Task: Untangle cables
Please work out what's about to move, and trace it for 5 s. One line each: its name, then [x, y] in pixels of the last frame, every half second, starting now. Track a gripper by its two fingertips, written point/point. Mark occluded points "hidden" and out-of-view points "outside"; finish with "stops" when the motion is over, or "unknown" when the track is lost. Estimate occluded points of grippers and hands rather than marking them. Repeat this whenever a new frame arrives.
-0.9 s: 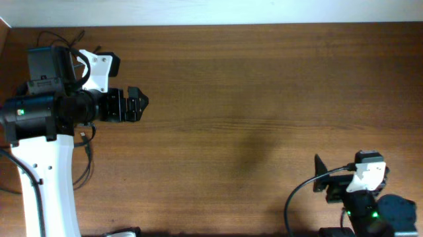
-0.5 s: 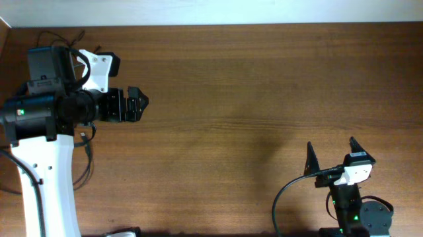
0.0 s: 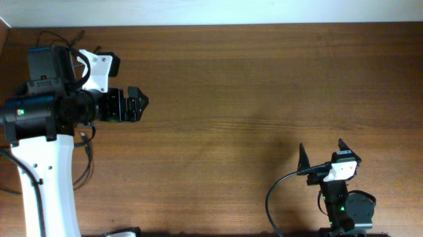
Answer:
robot's left gripper: [113, 100]/[147, 101] [113, 100]/[147, 101] [113, 100]/[147, 101] [111, 100]/[146, 101] [135, 140]/[170, 155] [137, 158]/[172, 176] [136, 140]/[171, 153] [133, 142]/[166, 148] [123, 143]/[158, 146] stops

